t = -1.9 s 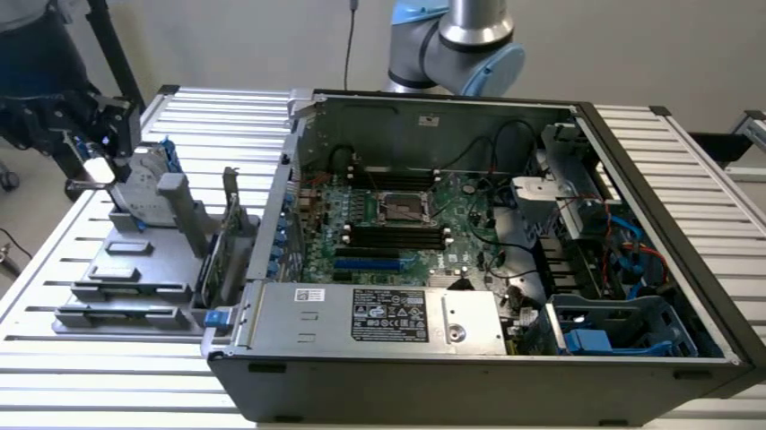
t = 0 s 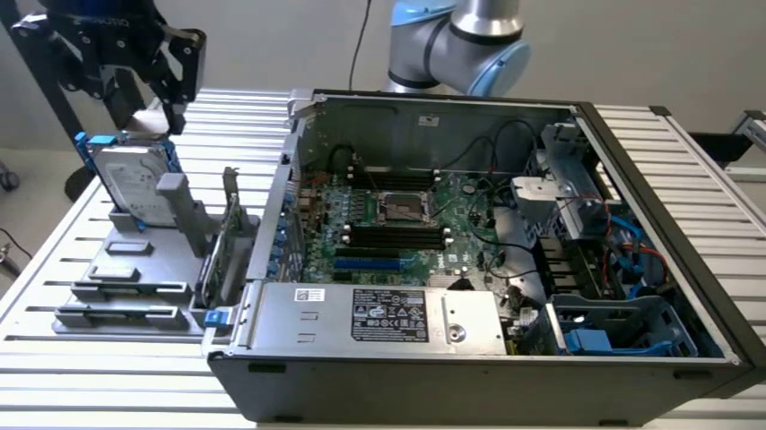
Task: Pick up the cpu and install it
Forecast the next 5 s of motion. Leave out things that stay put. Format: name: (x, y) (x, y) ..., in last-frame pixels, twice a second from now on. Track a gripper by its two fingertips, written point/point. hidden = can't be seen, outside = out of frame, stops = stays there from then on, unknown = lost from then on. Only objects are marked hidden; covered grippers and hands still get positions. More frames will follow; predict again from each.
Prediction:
silver square CPU: (148, 124) (171, 125) (194, 125) (218, 125) (242, 125) (267, 124) (291, 122) (314, 120) (337, 119) (358, 119) (376, 120)
gripper: (179, 130)/(133, 126) (202, 130)/(156, 127) (225, 131)/(179, 127) (247, 131)/(202, 127) (270, 131)/(225, 127) (293, 130)/(249, 127) (315, 129)/(273, 125) (337, 127)/(296, 124) (358, 126)/(318, 122) (377, 126)/(339, 123) (395, 128)/(358, 124)

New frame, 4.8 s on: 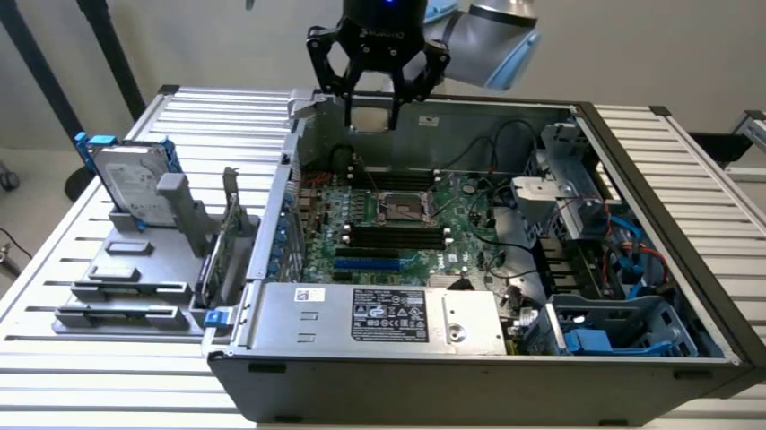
silver square CPU: (370, 119) (386, 120) (402, 121) (415, 122) (416, 124) (415, 127) (413, 131) (413, 134) (412, 136) stops
gripper: (388, 127)/(350, 124) (404, 128)/(367, 125) (418, 129)/(383, 126) (430, 130)/(396, 127) (431, 130)/(398, 127) (429, 134)/(396, 131) (427, 139)/(395, 136) (427, 146)/(395, 143) stops

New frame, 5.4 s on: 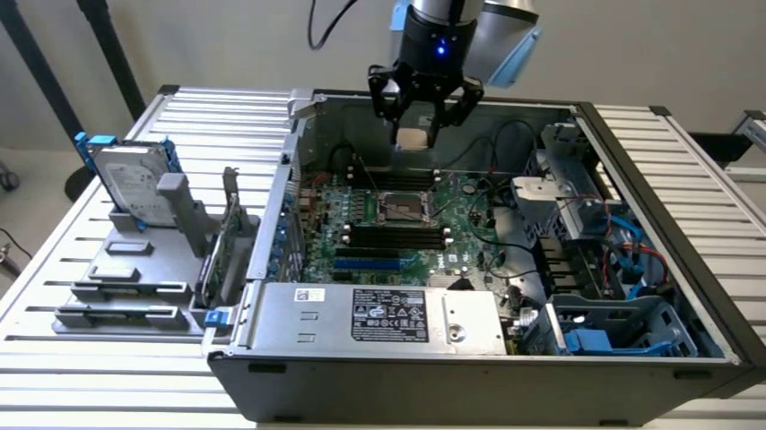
gripper: (426, 146)/(395, 143) (427, 147)/(395, 142) (428, 147)/(396, 141) (429, 148)/(398, 140) (429, 149)/(399, 139) (430, 150)/(401, 139) (430, 152)/(402, 139) (431, 153)/(404, 139) (431, 155)/(406, 140) stops

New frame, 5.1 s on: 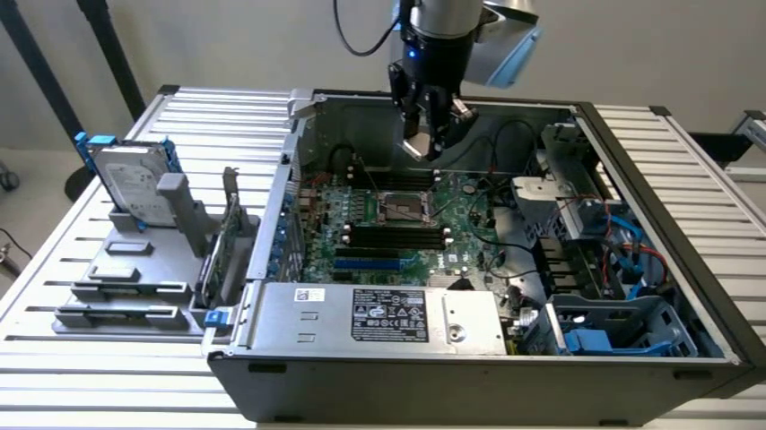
silver square CPU: (420, 147) (421, 148) (421, 150) (421, 151) (422, 153) (423, 154) (423, 156) (423, 157) (423, 158) (419, 162) (407, 169)
gripper: (431, 159)/(411, 141) (431, 161)/(413, 142) (431, 163)/(415, 144) (430, 165)/(416, 145) (429, 167)/(418, 146) (429, 169)/(419, 148) (428, 170)/(421, 149) (427, 172)/(423, 151) (426, 174)/(424, 153) (417, 177)/(416, 156) (402, 183)/(401, 161)

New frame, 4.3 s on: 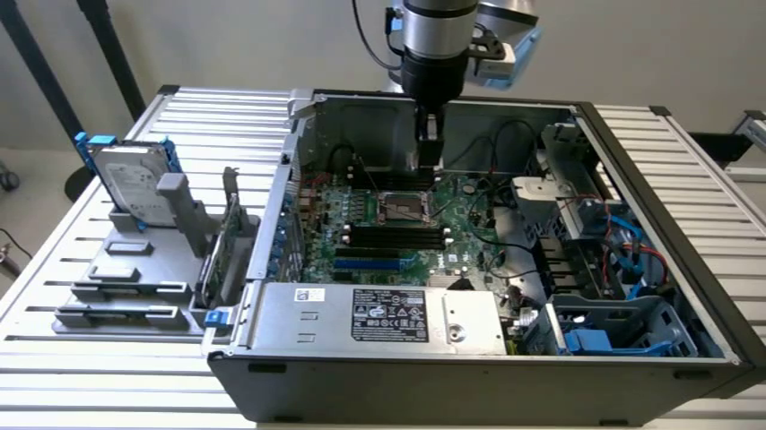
silver square CPU: (424, 159) (412, 166) (400, 173) (398, 178) (400, 183) (403, 186) (405, 190) (405, 195) (404, 199) (403, 202) (403, 205)
gripper: (424, 176)/(422, 155) (407, 180)/(407, 159) (397, 186)/(397, 165) (397, 190)/(396, 169) (400, 195)/(399, 174) (404, 200)/(403, 178) (404, 204)/(402, 183) (403, 209)/(402, 187) (402, 213)/(401, 191) stops

